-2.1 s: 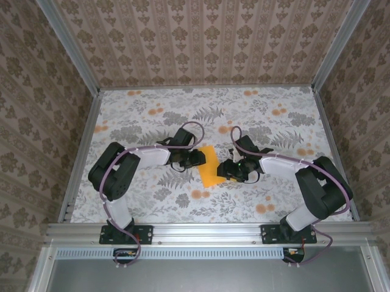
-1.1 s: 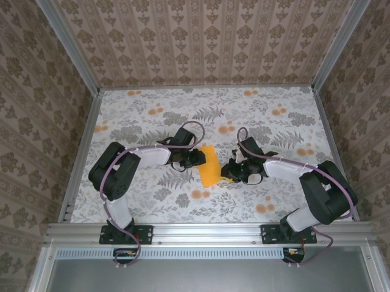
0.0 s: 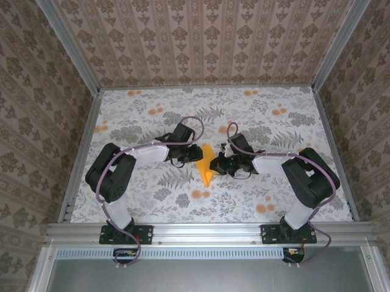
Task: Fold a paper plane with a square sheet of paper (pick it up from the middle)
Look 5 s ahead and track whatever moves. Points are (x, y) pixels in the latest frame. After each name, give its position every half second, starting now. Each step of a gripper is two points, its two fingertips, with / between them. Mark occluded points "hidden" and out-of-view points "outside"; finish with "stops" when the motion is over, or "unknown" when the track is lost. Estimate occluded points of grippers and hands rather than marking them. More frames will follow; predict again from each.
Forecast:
robot's left gripper: (196, 157)/(201, 157) (196, 161)/(199, 160) (197, 161)/(198, 161) (198, 161)/(198, 161) (198, 160)/(198, 160) (198, 160)/(198, 160) (198, 160)/(198, 160) (198, 160)/(198, 160) (198, 160)/(198, 160) (193, 159)/(194, 158) (191, 163)/(192, 162)
robot's right gripper: (208, 169)/(208, 169) (205, 166)/(205, 166) (205, 168)/(205, 168) (204, 167)/(204, 167) (204, 168)/(204, 168) (203, 168)/(203, 168) stops

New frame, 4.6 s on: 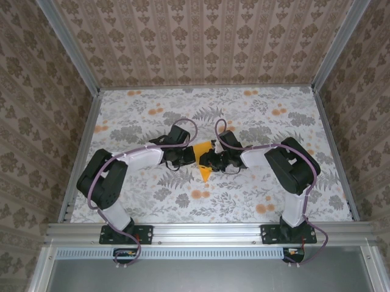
robot's left gripper: (192, 160)/(193, 160) (193, 162)/(193, 162) (198, 164)/(198, 164) stops
robot's right gripper: (199, 164)/(203, 167) (203, 166)/(203, 166) (203, 166)/(203, 166) (203, 166)/(203, 166) (204, 167)/(204, 167) (206, 178)/(206, 178) (205, 180)/(205, 180) (206, 182)/(206, 182) (204, 179)/(204, 179) (204, 183)/(204, 183) (207, 167)/(207, 167)

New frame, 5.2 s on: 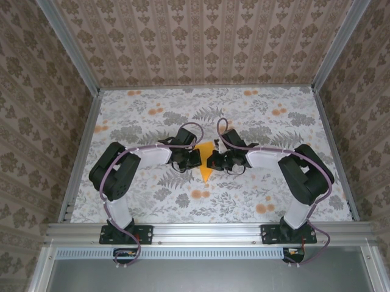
robot's left gripper: (198, 165)/(199, 164) (198, 165)/(199, 164) (198, 165)/(199, 164) (198, 165)/(199, 164) (198, 164)/(199, 164) (199, 161)/(203, 160) (206, 177)/(206, 177) (204, 180)/(204, 180) stops
robot's right gripper: (207, 166)/(207, 166) (211, 168)/(211, 168) (212, 163)/(212, 163) (213, 159)/(213, 159) (216, 160)/(216, 160) (218, 167)/(218, 167) (219, 167)/(219, 167) (213, 166)/(214, 166) (209, 175)/(209, 175) (207, 175)/(207, 175) (209, 172)/(209, 172)

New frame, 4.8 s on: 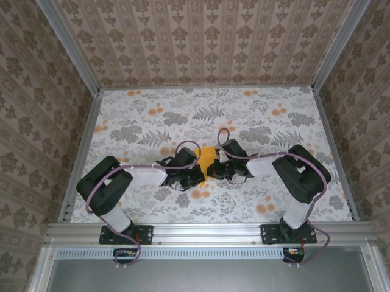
robot's left gripper: (202, 180)/(203, 180) (202, 180)/(203, 180) (195, 177)/(196, 177) (191, 176)/(191, 176) (196, 173)/(196, 173) (195, 169)/(195, 169) (194, 170)/(194, 170) (179, 176)/(179, 176) (180, 169)/(180, 169) (195, 170)/(196, 169) (191, 172)/(191, 172)
robot's right gripper: (207, 175)/(207, 175) (218, 163)/(218, 163) (212, 159)/(212, 159) (204, 167)/(204, 167) stops

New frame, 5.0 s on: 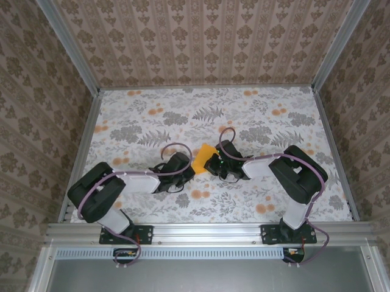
orange paper sheet: (203, 161) (203, 161) (205, 161) (206, 161) (208, 161) (208, 161) (207, 161) (209, 159) (213, 156) stops
robot's left gripper: (191, 172)/(191, 172) (183, 176)/(183, 176) (179, 168)/(183, 166) (195, 162)/(197, 161) (193, 163)/(194, 163) (193, 164)/(193, 164) (193, 164)/(193, 164) (187, 162)/(194, 160) (198, 157)/(210, 162) (190, 149)/(201, 156) (198, 155)/(206, 163)
robot's right gripper: (206, 168)/(206, 168) (206, 168)/(206, 168) (208, 164)/(213, 167) (214, 160)/(221, 164) (214, 165)/(220, 169) (211, 164)/(216, 168) (209, 161)/(212, 164) (211, 163)/(211, 163) (220, 159)/(220, 159) (218, 156)/(218, 156) (215, 155)/(215, 155)

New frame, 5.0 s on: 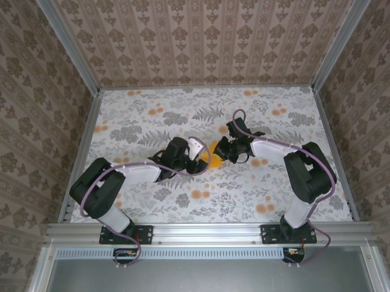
orange paper sheet: (213, 156) (213, 157) (216, 160) (219, 162) stops
robot's left gripper: (198, 156)/(207, 163) (202, 163)/(206, 168) (207, 166)/(208, 168) (210, 167)/(211, 167) (210, 169)/(211, 169) (210, 168)/(211, 169) (210, 169)/(212, 170) (205, 160)/(211, 163) (209, 163)/(211, 164) (212, 166)/(213, 166) (212, 166)/(212, 166)
robot's right gripper: (215, 155)/(215, 155) (214, 155)/(214, 155) (213, 152)/(219, 157) (219, 155)/(226, 161) (215, 153)/(225, 159) (218, 157)/(226, 162) stops

